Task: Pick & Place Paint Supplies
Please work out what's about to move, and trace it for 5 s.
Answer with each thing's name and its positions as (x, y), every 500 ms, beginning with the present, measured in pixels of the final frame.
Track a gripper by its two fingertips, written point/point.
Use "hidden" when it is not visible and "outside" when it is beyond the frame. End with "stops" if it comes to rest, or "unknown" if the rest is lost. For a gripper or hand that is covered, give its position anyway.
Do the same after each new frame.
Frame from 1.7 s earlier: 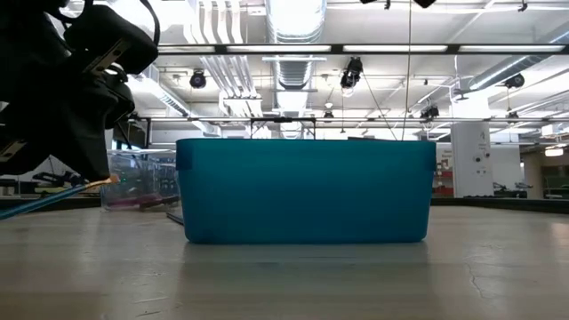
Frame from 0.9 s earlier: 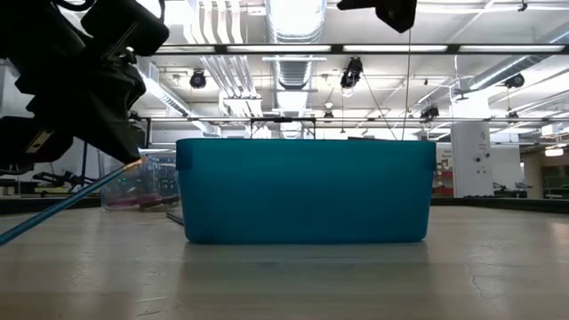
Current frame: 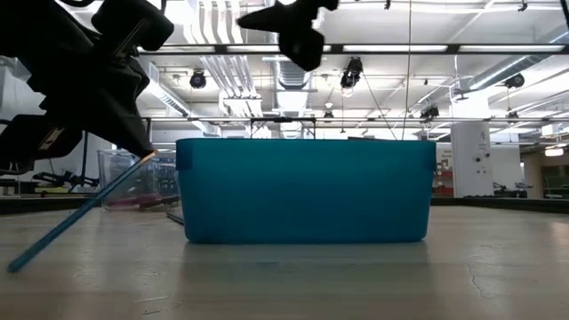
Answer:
blue-handled paintbrush: (82, 212) (114, 200) (145, 189) (163, 184) (172, 183) (177, 167) (179, 153) (181, 149) (184, 146) hidden hidden
teal plastic bin: (306, 190) (306, 190) (306, 190) (306, 190) (306, 190) (306, 190) (306, 190) (307, 190) (309, 190) (325, 190) (345, 190)
robot's left gripper: (145, 155)/(145, 155) (169, 132)/(170, 132) (171, 129)/(171, 129) (176, 123)/(176, 123) (177, 122)/(177, 122) (182, 112)/(182, 112) (184, 104)/(184, 104) (187, 100)/(187, 100) (163, 102)/(170, 93) (118, 111)/(125, 98) (115, 115)/(123, 103)
robot's right gripper: outside/(242, 20) (214, 5)/(219, 49) (199, 72)/(208, 108) (195, 82)/(205, 116) (189, 93)/(200, 123) (188, 96)/(200, 124) (170, 104)/(181, 134) (166, 111)/(167, 114) (169, 98)/(169, 99) (223, 54)/(223, 54) (287, 127)/(287, 127)

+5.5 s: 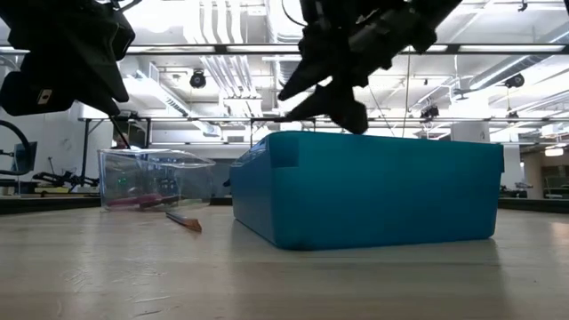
teal plastic bin: (365, 190) (365, 190) (363, 190) (331, 190) (303, 190) (298, 190) stops
robot's left gripper: (117, 114)/(124, 101) (117, 115)/(124, 102) (118, 114)/(125, 101) (116, 113)/(124, 100) (116, 114)/(123, 101) (122, 116)/(129, 104) (143, 121)/(148, 112) (158, 130)/(150, 128) (172, 181)/(161, 182) (184, 215)/(172, 218) (173, 194)/(160, 192)
robot's right gripper: (280, 102)/(286, 118) (407, 114)/(408, 115) (474, 154)/(474, 154) (450, 160)/(450, 160) (427, 153)/(427, 153) (409, 106)/(409, 107) (386, 85)/(386, 86) (377, 45)/(377, 45) (377, 32)/(377, 32) (379, 26)/(379, 26) (380, 24)/(380, 24)

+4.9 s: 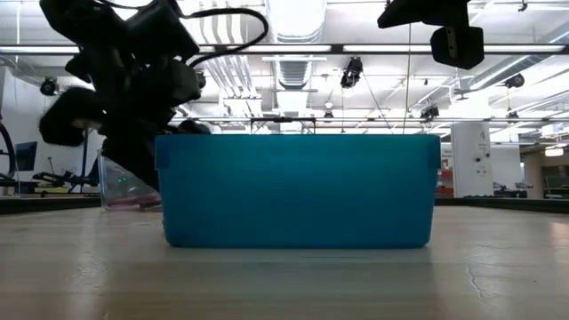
dark-handled paintbrush: (182, 221) (180, 221) (177, 221) (177, 221) (174, 221) (172, 220) (172, 220) (172, 220) (172, 220) (169, 219) (164, 191)
robot's left gripper: (183, 193)/(170, 194) (121, 197)/(112, 189) (146, 181)/(149, 174) (162, 227)/(166, 226) (150, 228)/(157, 229) (137, 200)/(142, 199) (134, 211)/(141, 212) (146, 212)/(153, 211) (143, 226)/(149, 226) (138, 235)/(138, 235) (108, 218)/(108, 217)
robot's right gripper: (380, 24)/(380, 24) (383, 19)/(383, 19) (383, 18)/(383, 18) (390, 13)/(390, 14) (397, 18)/(397, 19) (397, 20)/(397, 20) (397, 22)/(398, 22) (399, 24)/(400, 24) (401, 28)/(401, 28) stops

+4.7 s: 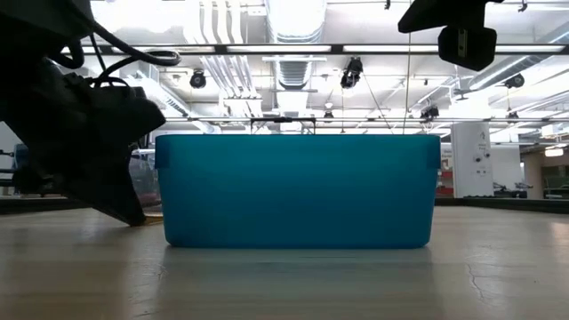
dark-handled paintbrush: (168, 219) (161, 172) (178, 136) (231, 116) (258, 114) hidden hidden hidden hidden hidden hidden
robot's left gripper: (128, 232)/(129, 232) (118, 185)/(118, 185) (143, 104)/(143, 104) (199, 69)/(199, 69) (227, 99)/(227, 99) (229, 108)/(238, 97) (256, 78)/(269, 61) (311, 80)/(312, 64) (215, 41)/(210, 26) (157, 101)/(150, 91) (144, 95)/(135, 87)
robot's right gripper: (401, 28)/(401, 29) (397, 29)/(397, 29) (395, 31)/(395, 31) (392, 31)/(392, 31) (403, 3)/(403, 3) (404, 5)/(404, 5) (404, 4)/(404, 5) (399, 2)/(399, 2) outside outside outside

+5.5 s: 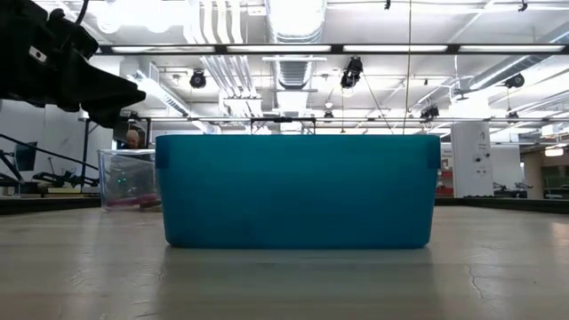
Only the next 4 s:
robot's right gripper: outside outside outside (521, 22)/(521, 22) outside outside stops

